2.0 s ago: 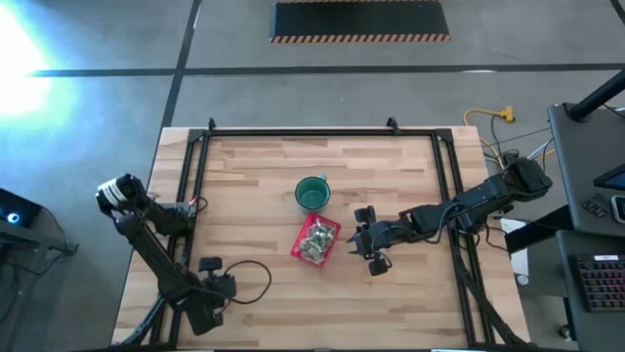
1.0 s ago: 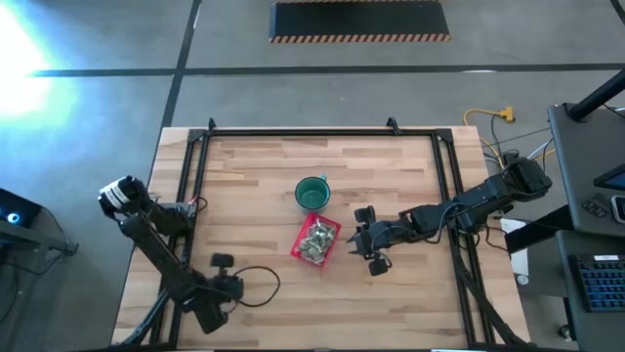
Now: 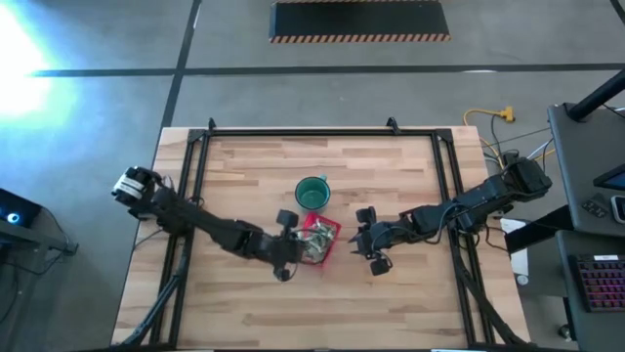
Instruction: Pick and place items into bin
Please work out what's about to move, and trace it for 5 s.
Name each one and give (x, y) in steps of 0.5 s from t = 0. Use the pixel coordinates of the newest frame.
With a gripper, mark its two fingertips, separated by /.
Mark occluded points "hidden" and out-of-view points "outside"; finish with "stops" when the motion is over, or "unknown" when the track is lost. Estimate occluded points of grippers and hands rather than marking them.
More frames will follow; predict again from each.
robot's left gripper: (307, 242)/(306, 243) (309, 233)/(308, 241) (305, 217)/(305, 226) (278, 181)/(281, 190) (250, 183)/(252, 192) (237, 181)/(240, 190) (235, 179)/(238, 186) (235, 180)/(238, 188) (237, 186)/(239, 195) stops
robot's right gripper: (351, 251)/(349, 243) (354, 248)/(352, 240) (344, 235)/(343, 227) (362, 210)/(361, 201) (383, 186)/(385, 177) (385, 183)/(386, 174) (387, 187)/(387, 179) (403, 201)/(402, 192) (406, 219)/(403, 210) stops

